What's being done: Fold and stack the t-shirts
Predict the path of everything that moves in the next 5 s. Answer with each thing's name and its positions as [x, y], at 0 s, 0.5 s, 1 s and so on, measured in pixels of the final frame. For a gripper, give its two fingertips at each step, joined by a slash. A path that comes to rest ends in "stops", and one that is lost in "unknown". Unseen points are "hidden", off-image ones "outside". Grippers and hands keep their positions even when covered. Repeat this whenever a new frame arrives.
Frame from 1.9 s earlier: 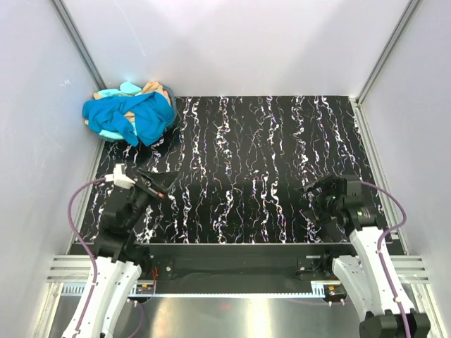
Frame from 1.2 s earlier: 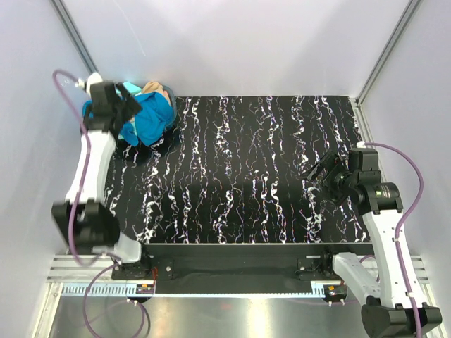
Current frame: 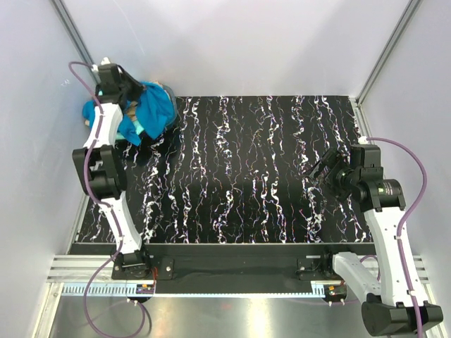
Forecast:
blue t-shirt: [134, 112] [181, 64] [268, 195] [269, 197] [269, 197] [263, 177] [249, 156] [234, 198] [234, 198] [234, 198] [224, 191]
left gripper: [144, 86]/[145, 89] [164, 24]/[163, 29] [204, 178]/[219, 172] [221, 181]/[231, 180] [228, 179]/[234, 180] [215, 157]/[219, 156] [189, 144]/[196, 141] [157, 200]/[172, 196] [183, 185]/[198, 185] [192, 182]/[204, 183] [176, 174]/[182, 173]
right gripper: [307, 174]/[323, 192] [300, 170]/[318, 189] [302, 175]/[316, 192] [283, 190]/[296, 204] [274, 200]/[283, 209] [285, 176]/[287, 179] [289, 149]/[294, 153] [278, 200]/[294, 208] [260, 182]/[277, 190] [256, 182]/[271, 188] [273, 173]/[279, 177]

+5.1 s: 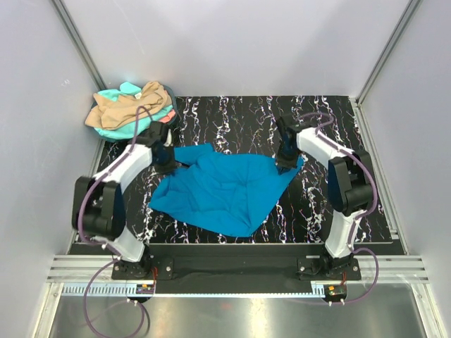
blue t-shirt: [221, 189] [217, 187] [217, 187] [217, 187] [217, 187] [218, 188] [220, 189] [222, 189] [224, 182] [228, 153] [232, 136]
left gripper: [171, 172]/[175, 170] [164, 187]/[170, 184] [156, 193]/[170, 187] [154, 194]/[168, 188] [154, 195]/[169, 189] [157, 198]/[173, 193] [160, 199]/[175, 196] [163, 195]/[169, 194] [161, 180]/[165, 179] [155, 137]/[159, 135] [156, 115]/[160, 113]
right gripper: [278, 170]/[282, 173] [278, 171]/[284, 174] [235, 179]/[248, 184] [232, 184]/[242, 188] [237, 185]/[242, 187] [258, 195]/[261, 197] [280, 205]/[283, 208] [286, 202]/[290, 205] [294, 188]/[298, 191] [307, 140]/[310, 144] [316, 116]/[319, 121]

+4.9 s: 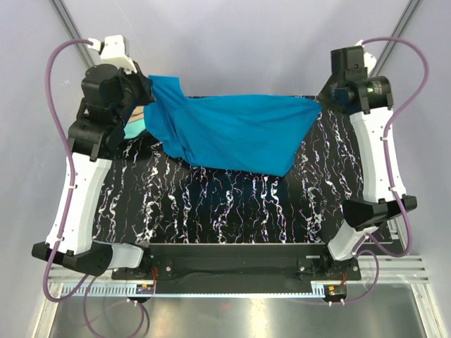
blue t-shirt: [231, 129] [235, 166] [228, 184] stops
left gripper: [151, 101]/[154, 99] [178, 178]/[183, 174] [179, 195]/[196, 191] [168, 202]/[187, 196] [173, 207]/[190, 203] [182, 212]/[197, 211] [190, 216]/[198, 216] [191, 217]/[195, 217] [188, 210]/[192, 210] [184, 207]/[189, 207] [181, 210]/[186, 210]
right gripper: [318, 101]/[321, 105] [310, 186]/[313, 190] [303, 207]/[308, 213] [295, 201]/[313, 211] [294, 199]/[314, 210] [295, 199]/[314, 210] [295, 199]/[314, 210] [295, 199]/[314, 210] [295, 207]/[308, 216] [294, 214]/[303, 221] [292, 216]/[301, 222]

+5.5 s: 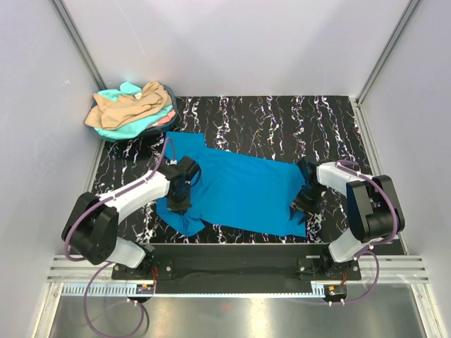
blue t-shirt: [230, 188] [230, 187] [229, 187] [229, 186] [232, 173] [235, 160] [240, 141] [245, 112] [251, 82] [257, 66] [256, 48]
left gripper: [178, 213]/[183, 213] [175, 209]/[179, 209] [171, 205]/[175, 205] [167, 201]/[171, 201] [169, 168]/[173, 167] [171, 133]/[175, 132] [173, 94]/[177, 91] [160, 52]/[163, 51] [147, 11]/[150, 11] outside outside
right gripper: [290, 218]/[300, 223] [295, 216]/[303, 220] [301, 214]/[306, 218] [306, 212]/[309, 215] [315, 181]/[317, 184] [324, 149]/[326, 153] [335, 112]/[337, 116] [352, 82]/[353, 86] [368, 52]/[370, 56] [377, 14]/[378, 18] [375, 8]/[376, 12]

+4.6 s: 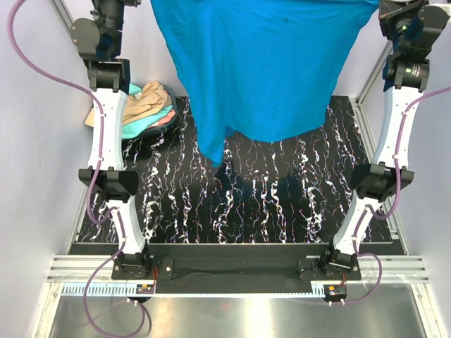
blue t-shirt: [259, 63] [255, 48] [255, 125] [247, 157] [242, 163] [239, 167] [239, 166] [240, 163] [242, 159] [243, 157] [244, 156]
left gripper: outside outside [166, 129]/[169, 125] [161, 199]/[163, 196] [155, 211]/[157, 209] [149, 217]/[151, 214] [156, 197]/[159, 195] [166, 172]/[169, 170] [172, 154]/[176, 152] [178, 143]/[182, 141] [179, 138]/[183, 137]
right gripper: [378, 2]/[380, 6] [371, 17]/[372, 21] [327, 142]/[329, 146] [314, 203]/[317, 206] [313, 209]/[316, 211] [313, 210]/[316, 213] [313, 208]/[316, 211] [314, 204]/[316, 207] [314, 200]/[317, 203] [315, 198]/[318, 200] [316, 195]/[319, 197]

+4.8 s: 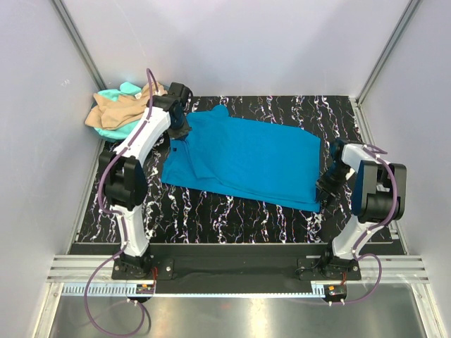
left gripper: [180, 139]/[184, 138] [178, 137]/[181, 136] [177, 139]/[180, 138] [173, 139]/[176, 137] [169, 139]/[172, 137] [171, 138]/[179, 137] [153, 158]/[166, 156] [148, 170]/[164, 167] [158, 178]/[170, 177] [160, 179]/[169, 179] [161, 179]/[166, 178]
right gripper: [316, 197]/[319, 200] [317, 192]/[320, 194] [319, 180]/[321, 183] [318, 177]/[321, 180] [317, 175]/[320, 178] [314, 171]/[321, 176] [309, 182]/[322, 192] [305, 187]/[321, 201] [304, 186]/[321, 201] [304, 188]/[319, 201] [308, 191]/[318, 200]

